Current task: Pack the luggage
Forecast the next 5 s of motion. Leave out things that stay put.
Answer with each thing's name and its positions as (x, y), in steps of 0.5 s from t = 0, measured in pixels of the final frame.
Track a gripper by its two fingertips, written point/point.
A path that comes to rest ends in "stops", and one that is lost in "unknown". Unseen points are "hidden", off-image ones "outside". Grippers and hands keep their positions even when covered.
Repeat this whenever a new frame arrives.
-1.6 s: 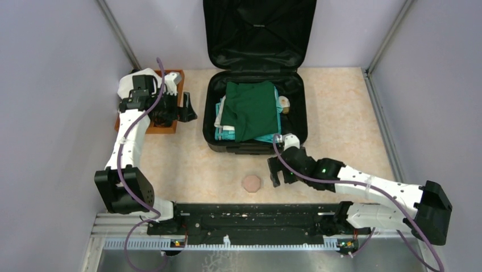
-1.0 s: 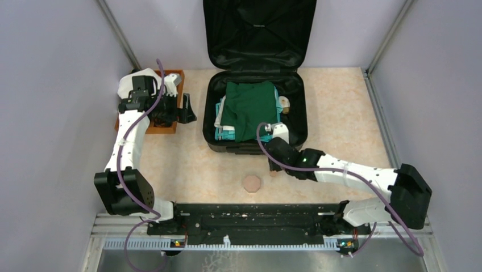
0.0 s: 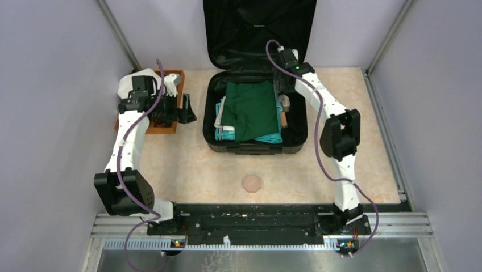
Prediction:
round pink compact: (252, 183) (252, 183) (252, 183) (252, 183) (253, 170) (274, 143) (290, 130) (288, 133) stops
robot's right gripper: (281, 91)/(297, 90) (273, 115)/(292, 111) (249, 185)/(268, 172) (243, 189)/(261, 177) (246, 182)/(258, 174) (279, 114)/(294, 113) (287, 128)/(301, 127) (284, 112)/(306, 111) (309, 42)/(329, 47) (299, 34)/(312, 36) (309, 27)/(309, 27)

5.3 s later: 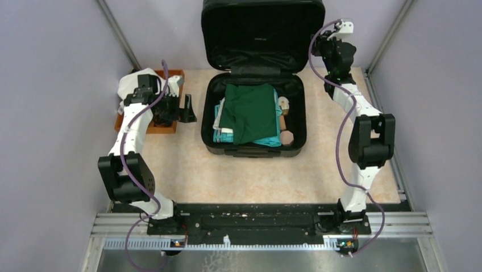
black hard-shell suitcase: (258, 77) (249, 105) (250, 113) (250, 113) (249, 113) (243, 112) (232, 118) (235, 120) (238, 118) (245, 114) (248, 114)
robot's left gripper: (179, 117)/(195, 120) (170, 111)/(189, 115) (167, 117)/(185, 128) (162, 128)/(182, 134) (172, 100)/(191, 102) (185, 84)/(202, 86) (184, 80)/(200, 85) (146, 72)/(168, 77) (147, 140)/(167, 146) (171, 119)/(189, 124) (185, 91)/(202, 94)
robot's right gripper: (311, 35)/(312, 35) (287, 100)/(300, 98) (315, 145)/(328, 153) (315, 142)/(319, 145) (307, 139)/(308, 140) (282, 153)/(282, 153) (284, 144)/(285, 144) (317, 100)/(319, 101) (292, 82)/(293, 83) (293, 93)/(294, 93) (290, 114)/(292, 116)

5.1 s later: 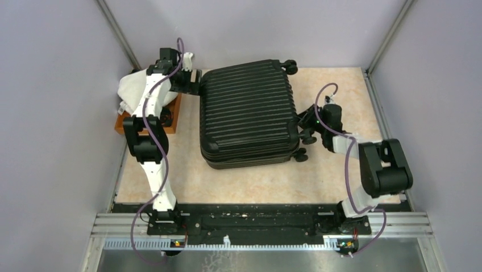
black hard-shell suitcase: (249, 114) (249, 114) (249, 114) (247, 111) (243, 104) (238, 96) stops
robot's left gripper: (183, 92)/(200, 94) (175, 120)/(191, 122) (185, 137)/(199, 144) (192, 147)/(203, 159) (187, 131)/(202, 138) (186, 117)/(199, 121) (186, 115)/(199, 119) (185, 114)/(198, 118) (183, 112)/(198, 117) (155, 96)/(175, 100) (168, 109)/(184, 109)
robot's right gripper: (291, 118)/(294, 120) (302, 151)/(309, 157) (303, 154)/(308, 156) (288, 154)/(295, 152) (265, 145)/(274, 142) (286, 148)/(298, 145) (278, 138)/(285, 134) (273, 135)/(277, 131) (275, 134)/(276, 133) stops

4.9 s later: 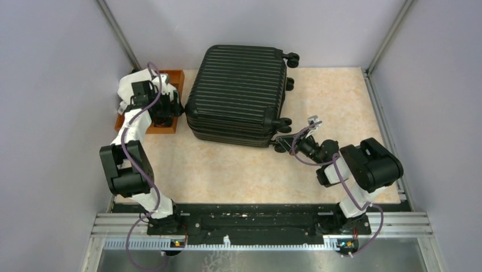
black hard-shell suitcase: (238, 96) (238, 96) (241, 97) (249, 97) (261, 93) (258, 93) (258, 93) (261, 93) (272, 95) stops
robot's left gripper: (167, 109)/(183, 110) (179, 109)/(191, 110) (185, 112)/(194, 113) (193, 116)/(205, 117) (203, 128)/(218, 132) (194, 122)/(208, 121) (202, 127)/(214, 123) (211, 128)/(220, 125) (222, 128)/(229, 127) (219, 132)/(226, 131) (207, 107)/(219, 106)
robot's right gripper: (276, 137)/(276, 137) (274, 139)/(274, 139) (268, 141)/(268, 141) (283, 137)/(283, 137) (298, 131)/(299, 131) (297, 132)/(297, 132) (298, 134)/(299, 134) (288, 138)/(288, 137) (258, 138)/(259, 138) (241, 141)/(245, 138) (317, 63)/(326, 66)

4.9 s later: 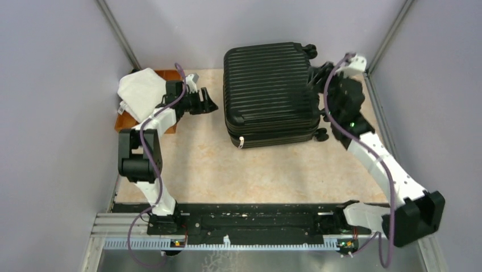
black hard-shell suitcase: (272, 95) (271, 95) (268, 96) (267, 107) (265, 110) (264, 111) (261, 112) (254, 113) (254, 113) (244, 112) (241, 109)
robot's left gripper: (206, 109)/(217, 108) (214, 110)/(225, 108) (222, 133)/(231, 135) (223, 149)/(229, 161) (182, 101)/(196, 107) (190, 83)/(203, 83) (201, 98)/(212, 100) (186, 117)/(200, 118) (176, 112)/(192, 112) (179, 143)/(192, 150) (174, 127)/(190, 134)
robot's right gripper: (310, 68)/(320, 71) (314, 74)/(319, 76) (295, 67)/(297, 68) (289, 68)/(298, 70) (335, 65)/(348, 72) (323, 132)/(327, 134) (313, 125)/(317, 127) (301, 102)/(310, 106) (306, 141)/(316, 144) (287, 143)/(296, 144) (293, 151)/(304, 152)

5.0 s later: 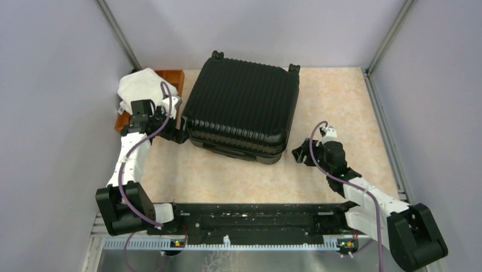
robot's left gripper: (175, 128)/(190, 135) (175, 119)/(191, 125) (174, 118)/(191, 123) (165, 109)/(183, 115) (164, 111)/(181, 112) (172, 110)/(187, 110) (172, 111)/(188, 110) (172, 109)/(188, 107) (168, 107)/(184, 104) (173, 119)/(188, 114) (176, 118)/(189, 114)
robot's right gripper: (293, 150)/(304, 152) (286, 152)/(294, 150) (282, 148)/(290, 144) (279, 147)/(283, 144) (281, 146)/(281, 146) (280, 146)/(280, 146) (279, 148)/(292, 142) (277, 149)/(283, 144) (279, 146)/(280, 146) (278, 147)/(278, 147) (279, 150)/(279, 150)

